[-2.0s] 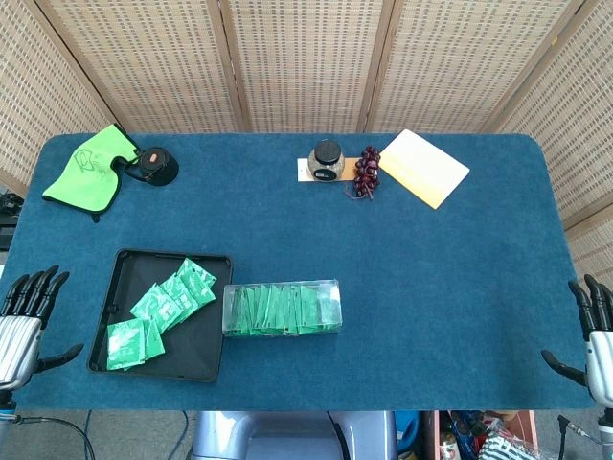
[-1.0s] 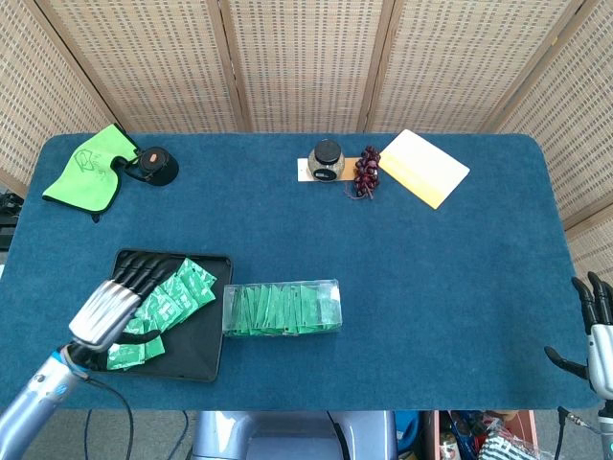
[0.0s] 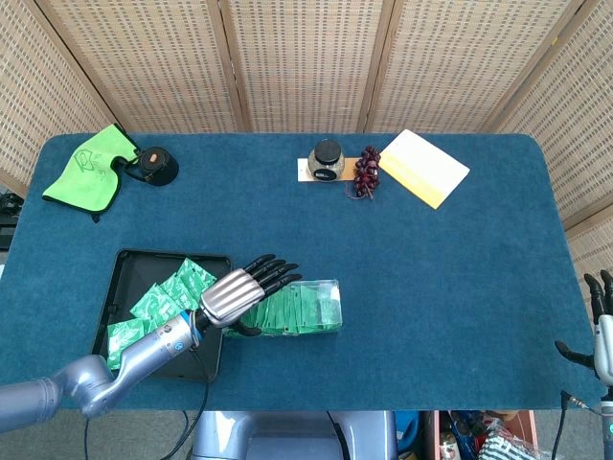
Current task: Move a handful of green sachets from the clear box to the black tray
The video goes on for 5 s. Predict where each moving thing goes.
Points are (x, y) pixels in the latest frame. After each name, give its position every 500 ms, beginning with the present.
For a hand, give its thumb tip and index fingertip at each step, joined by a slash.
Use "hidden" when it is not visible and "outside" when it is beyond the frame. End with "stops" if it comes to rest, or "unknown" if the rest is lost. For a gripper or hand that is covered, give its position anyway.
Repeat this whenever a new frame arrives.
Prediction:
clear plastic box with hinged lid: (282, 308) (282, 308) (283, 306) (283, 302) (282, 289) stops
left robot hand: (261, 332)/(302, 277) (265, 332)/(307, 278) (273, 323)/(308, 278) (274, 288)/(297, 244) (258, 256)/(276, 213) (257, 264)/(275, 224) (260, 300)/(282, 279) (260, 303)/(282, 285) (266, 305)/(288, 286) (269, 306)/(292, 288) (280, 304)/(304, 287)

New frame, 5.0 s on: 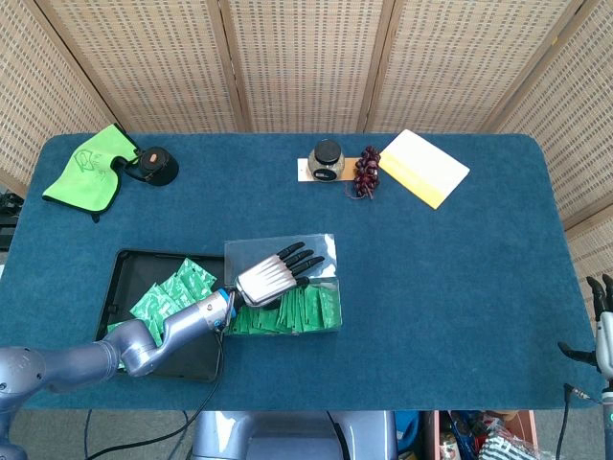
handful of green sachets: (300, 309) (300, 309) (302, 310) (304, 310) (303, 310) (303, 309) (300, 304) (296, 288) (265, 272) (202, 269) (150, 286)
left robot hand: (280, 304)/(304, 287) (292, 306)/(314, 290) (294, 310)/(309, 297) (299, 307)/(306, 301) (298, 305)/(302, 302) (298, 304)/(301, 301) (291, 292)/(295, 289) (283, 278)/(286, 275) (249, 265)/(253, 261) (184, 264)/(188, 259) (134, 282)/(137, 276)
right robot hand: (559, 343)/(587, 278) (559, 343)/(589, 277) (559, 343)/(588, 277) (558, 343)/(587, 278) (558, 343)/(587, 278) (558, 343)/(587, 278) (556, 344)/(585, 278) (555, 344)/(583, 278) (552, 345)/(579, 278) (549, 346)/(575, 278) (547, 346)/(572, 278)

